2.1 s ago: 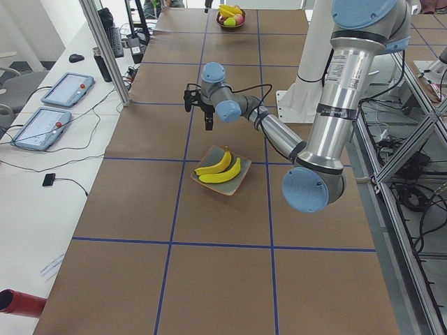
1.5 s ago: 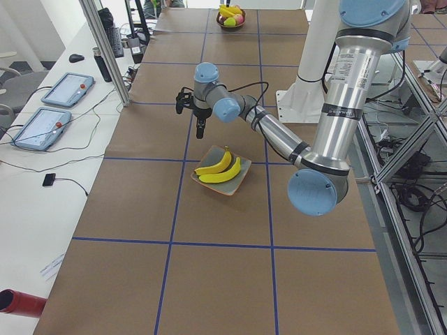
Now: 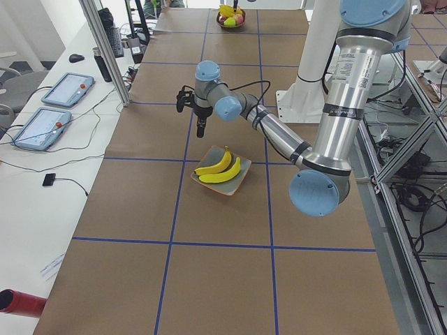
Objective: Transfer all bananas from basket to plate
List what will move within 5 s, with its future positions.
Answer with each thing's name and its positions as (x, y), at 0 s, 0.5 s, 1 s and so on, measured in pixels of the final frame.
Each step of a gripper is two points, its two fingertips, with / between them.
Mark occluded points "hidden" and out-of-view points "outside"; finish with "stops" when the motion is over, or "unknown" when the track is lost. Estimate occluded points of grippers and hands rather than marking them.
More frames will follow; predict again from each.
slim yellow banana: (228, 10) (227, 10) (227, 10) (227, 9) (228, 5) (228, 1) (214, 16) (200, 31) (196, 43) (201, 53) (202, 59)
robot's left gripper: (199, 137)/(202, 120) (200, 136)/(202, 119) (200, 136)/(202, 119) (200, 134)/(202, 118) (201, 132)/(203, 116) (201, 132)/(203, 115) (194, 125)/(197, 108) (185, 119)/(189, 102) (185, 109)/(189, 92) (197, 88)/(201, 71) (208, 78)/(213, 61)
robot's right gripper: (235, 12)/(236, 5) (235, 12)/(236, 6) (234, 13)/(234, 7) (233, 13)/(233, 10) (229, 6)/(230, 3) outside (201, 12)/(203, 10) (191, 32)/(194, 30) (196, 48)/(198, 47) (201, 59)/(203, 57) (204, 63)/(206, 61)

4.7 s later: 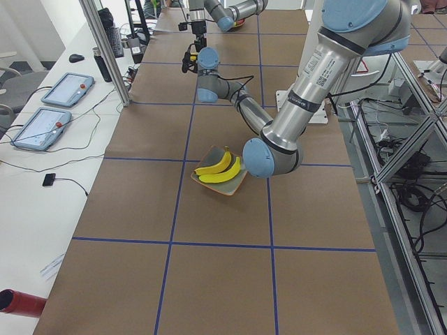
slim yellow banana: (203, 57) (202, 60) (202, 60) (203, 61) (203, 61) (204, 62) (204, 67) (204, 91) (204, 113) (205, 128) (205, 144)
robot's left gripper: (203, 83)/(207, 65) (212, 76)/(217, 59) (216, 71)/(221, 55) (215, 71)/(220, 55) (215, 70)/(219, 55) (215, 67)/(218, 59) (215, 67)/(218, 60) (215, 83)/(217, 76) (218, 117)/(219, 109) (220, 134)/(218, 126) (220, 146)/(216, 138)
robot's right gripper: (203, 61)/(205, 60) (204, 63)/(206, 62) (204, 64)/(207, 63) (205, 65)/(207, 63) (206, 66)/(209, 64) (207, 65)/(209, 64) (207, 62)/(211, 60) (205, 54)/(210, 52) (201, 54)/(207, 52) stops

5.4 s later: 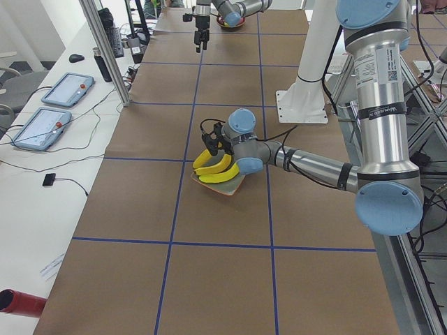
slim yellow banana: (206, 156) (208, 159) (211, 161) (213, 163) stops
robot's left gripper: (222, 148)/(218, 141) (224, 152)/(220, 144) (225, 152)/(221, 144) (228, 155)/(219, 139) (227, 153)/(218, 135) (217, 156)/(212, 137) (201, 170)/(203, 151) (196, 166)/(198, 147) (195, 162)/(197, 143) (195, 161)/(197, 141) (194, 159)/(196, 139)
robot's right gripper: (199, 53)/(205, 51) (200, 54)/(206, 51) (200, 54)/(206, 51) (201, 53)/(206, 50) (201, 51)/(207, 48) (195, 38)/(201, 36) (199, 23)/(203, 19) (209, 13)/(212, 7) (213, 9)/(216, 3) (221, 12)/(223, 5) (229, 13)/(230, 7)

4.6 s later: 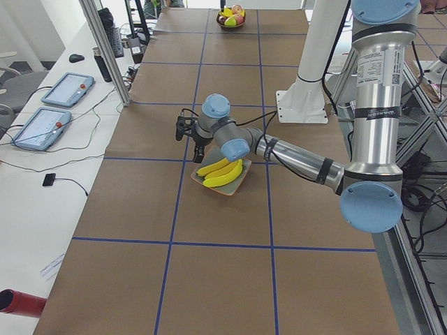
robot's left gripper: (195, 160)/(197, 141) (194, 158)/(196, 139) (194, 158)/(196, 139) (194, 157)/(196, 138) (194, 157)/(196, 138) (194, 156)/(196, 137) (195, 155)/(196, 135) (195, 153)/(197, 134) stops
robot's right gripper: (223, 12)/(224, 5) (230, 13)/(230, 7) (230, 14)/(230, 8) (230, 15)/(231, 9) (230, 15)/(231, 10) (230, 16)/(231, 11) (230, 17)/(231, 12) stops

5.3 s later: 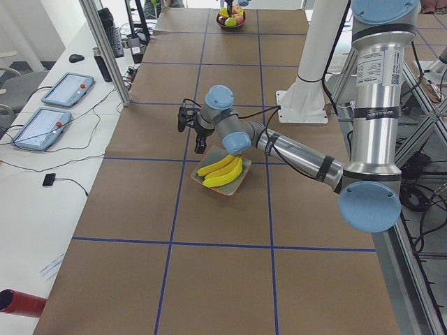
curved yellow banana: (227, 13) (227, 12) (226, 10) (217, 6) (203, 8) (195, 23) (197, 35) (199, 46) hidden hidden hidden
robot's left gripper: (196, 151)/(197, 131) (196, 150)/(197, 131) (196, 150)/(197, 131) (195, 148)/(196, 129) (182, 138)/(183, 119) (181, 115)/(181, 97) (184, 105)/(185, 87) (188, 98)/(189, 81) (190, 92)/(191, 75) (192, 87)/(193, 70) (194, 86)/(195, 70)
robot's right gripper: (231, 18)/(231, 15) (229, 16)/(229, 14) (227, 12)/(227, 10) (216, 4)/(217, 2) (201, 8)/(202, 6) (192, 22)/(194, 21) (194, 34)/(196, 33) (196, 46)/(198, 44) (197, 57)/(199, 55) (197, 67)/(200, 64) (196, 73)/(200, 71)

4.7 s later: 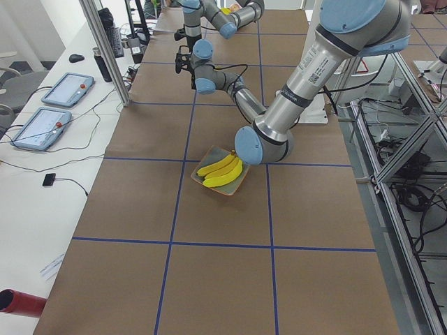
curved yellow banana: hidden hidden (198, 71) (199, 71) (199, 71) (200, 71) (200, 71) (201, 70) (201, 70) (200, 69) (200, 84)
robot's left gripper: (193, 86)/(194, 70) (195, 85)/(196, 69) (202, 83)/(203, 67) (210, 84)/(211, 68) (212, 84)/(213, 69) (212, 83)/(213, 70) (212, 82)/(213, 71) (212, 81)/(213, 71) (212, 79)/(213, 72) (212, 80)/(213, 72) (213, 92)/(213, 85)
robot's right gripper: (196, 71)/(200, 68) (196, 73)/(200, 71) (196, 73)/(199, 71) (195, 73)/(199, 70) (195, 72)/(199, 70) (196, 72)/(200, 70) (197, 71)/(201, 69) (197, 71)/(201, 68) (199, 68)/(203, 66) (198, 62)/(208, 56) (196, 49)/(205, 44)

